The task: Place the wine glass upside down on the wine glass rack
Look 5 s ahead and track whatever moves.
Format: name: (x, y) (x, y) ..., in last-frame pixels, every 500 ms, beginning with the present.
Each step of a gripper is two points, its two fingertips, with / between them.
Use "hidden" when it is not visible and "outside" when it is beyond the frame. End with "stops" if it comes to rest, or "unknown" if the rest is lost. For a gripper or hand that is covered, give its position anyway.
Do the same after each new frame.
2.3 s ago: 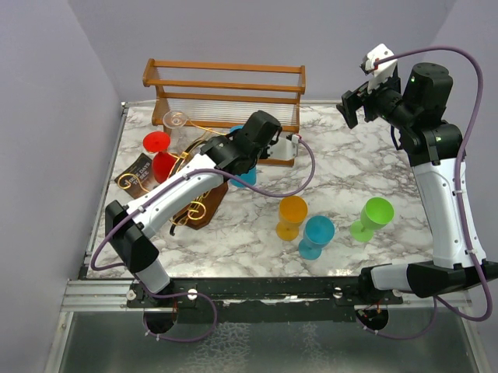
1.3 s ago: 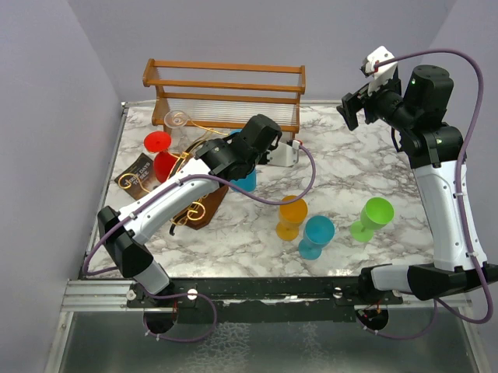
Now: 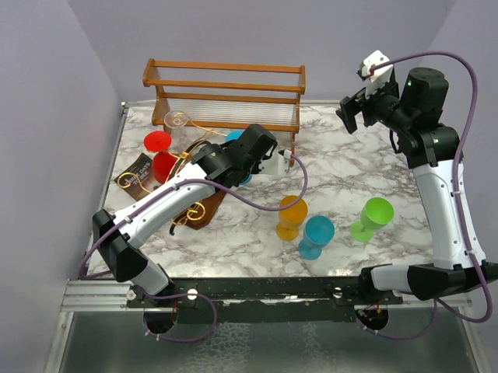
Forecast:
green wine glass: (373, 218) (373, 218) (373, 218) (373, 218) (372, 217) (376, 190) (381, 137) (372, 106) (354, 95) (341, 100) (338, 102)
robot's left gripper: (235, 148)/(235, 155) (238, 141)/(240, 161) (232, 123)/(244, 157) (230, 121)/(244, 154) (229, 121)/(243, 153) (227, 120)/(242, 152) (220, 92)/(245, 120) (235, 85)/(263, 105) (256, 88)/(282, 101) (281, 95)/(300, 101) (292, 97)/(303, 100)
robot's right gripper: (337, 110)/(364, 89) (351, 128)/(379, 107) (389, 167)/(420, 157) (387, 201)/(403, 197) (385, 209)/(390, 208) (393, 183)/(395, 183) (404, 125)/(405, 125) (398, 93)/(399, 92) (379, 86)/(380, 86) (367, 92)/(368, 91) (364, 94)/(364, 93)

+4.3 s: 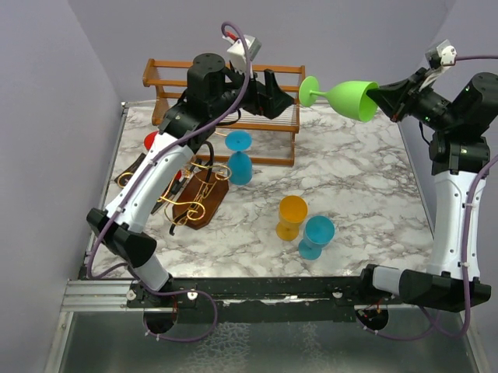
green wine glass: (342, 99) (339, 102) (336, 103) (331, 104) (295, 102) (260, 136) (229, 179) (220, 194) (216, 195) (218, 189) (220, 188)
robot's left gripper: (270, 90)/(293, 99) (289, 98)/(303, 101) (296, 97)/(300, 98) (298, 98)/(298, 98) (262, 87)/(263, 88) (229, 108)/(229, 109) (210, 149)/(211, 150) (204, 166)/(204, 167) (204, 164)/(204, 166) (208, 158)/(208, 160) (213, 158)/(213, 160)
robot's right gripper: (368, 90)/(369, 90) (366, 92)/(367, 91) (362, 95)/(363, 94) (359, 97)/(361, 95) (352, 117)/(372, 97) (345, 127)/(362, 110) (341, 135)/(358, 117) stops

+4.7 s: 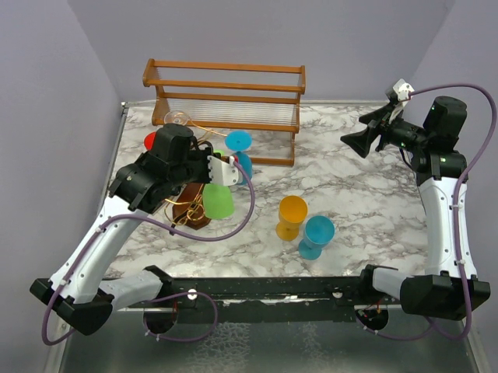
green wine glass: (219, 187) (222, 189) (224, 191) (228, 195) (228, 198) (223, 199) (218, 200) (226, 196) (231, 190) (226, 184) (225, 184)
robot's left gripper: (210, 158)/(210, 159) (216, 159)/(216, 161) (221, 162)/(221, 163) (226, 164)/(226, 166) (227, 168)/(226, 169) (218, 166)/(218, 168) (214, 165)/(214, 171) (212, 165)/(211, 173) (207, 164)/(206, 176) (203, 153)/(203, 175) (173, 114)/(198, 142)
robot's right gripper: (342, 136)/(359, 119) (342, 136)/(359, 119) (342, 136)/(359, 119) (342, 136)/(359, 119) (342, 136)/(359, 119) (342, 137)/(359, 119) (342, 137)/(359, 119) (342, 137)/(359, 119) (342, 138)/(359, 120) (331, 154)/(344, 134) (293, 202)/(297, 180)

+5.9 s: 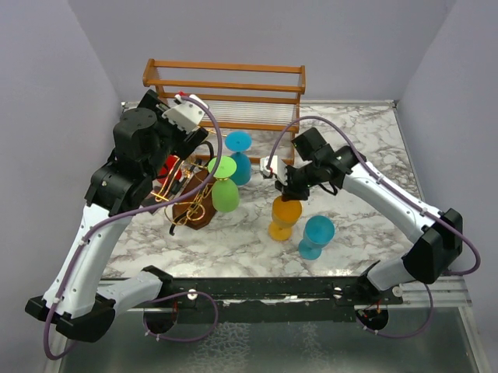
orange wine glass: (285, 217) (287, 183) (293, 149) (298, 115) (294, 117) (291, 120) (288, 123) (273, 122) (226, 104) (140, 113) (75, 128)
robot's left gripper: (156, 106)/(188, 129) (150, 106)/(185, 125) (191, 103)/(219, 118) (231, 106)/(246, 112) (248, 115)/(254, 117) (251, 117)/(253, 117) (254, 118)/(254, 118) (241, 110)/(241, 110) (181, 85)/(181, 85) (91, 91)/(92, 91) (39, 123)/(40, 123)
robot's right gripper: (282, 200)/(282, 198) (292, 166)/(292, 164) (333, 112)/(334, 110) (317, 99)/(318, 97) (306, 103)/(307, 101) (305, 104)/(306, 102) (305, 105)/(306, 103) (304, 120)/(317, 98) (305, 141)/(324, 110) (298, 169)/(312, 142) (300, 170)/(315, 144)

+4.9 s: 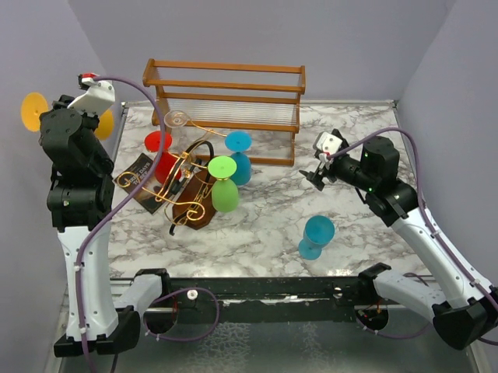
orange wine glass: (75, 119) (72, 154) (109, 187) (129, 196) (139, 197) (136, 197) (133, 198) (132, 202) (134, 204) (137, 209) (135, 204)
robot's left gripper: (45, 114)/(45, 114) (55, 143)/(55, 143) (93, 163)/(93, 163) (114, 172)/(114, 172) (129, 167)/(129, 167) (126, 167)/(126, 167) (121, 168)/(121, 169) (121, 173)/(121, 174) (125, 174)/(125, 175) (130, 182)/(130, 182) (130, 184)/(132, 188)

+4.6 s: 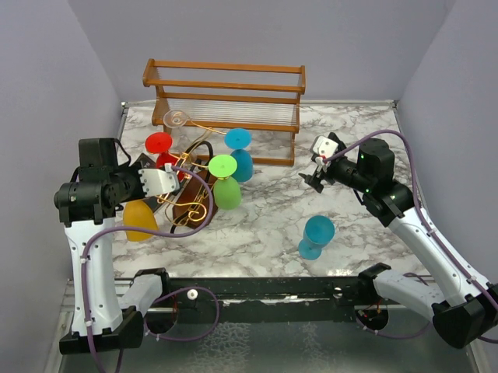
orange wine glass: (137, 210) (134, 203) (133, 196) stops
blue wine glass: (316, 237) (316, 237) (316, 237) (316, 237) (316, 237) (316, 237) (316, 237) (316, 237) (317, 240) (319, 210) (326, 162)
robot's left gripper: (130, 182)/(130, 182) (130, 184)/(132, 188) (130, 183)/(133, 192) (132, 161)/(139, 182) (130, 111)/(155, 140) (124, 87)/(159, 106) (127, 87)/(162, 104) (128, 86)/(163, 102) (129, 85)/(164, 102) (132, 82)/(167, 97) (157, 72)/(188, 84)
robot's right gripper: (299, 173)/(313, 146) (298, 173)/(312, 146) (298, 173)/(312, 146) (300, 175)/(314, 148) (306, 184)/(319, 156) (311, 203)/(320, 173) (314, 214)/(317, 193) (319, 218)/(320, 208) (318, 222)/(318, 220) (319, 201)/(319, 200) (338, 150)/(339, 148)

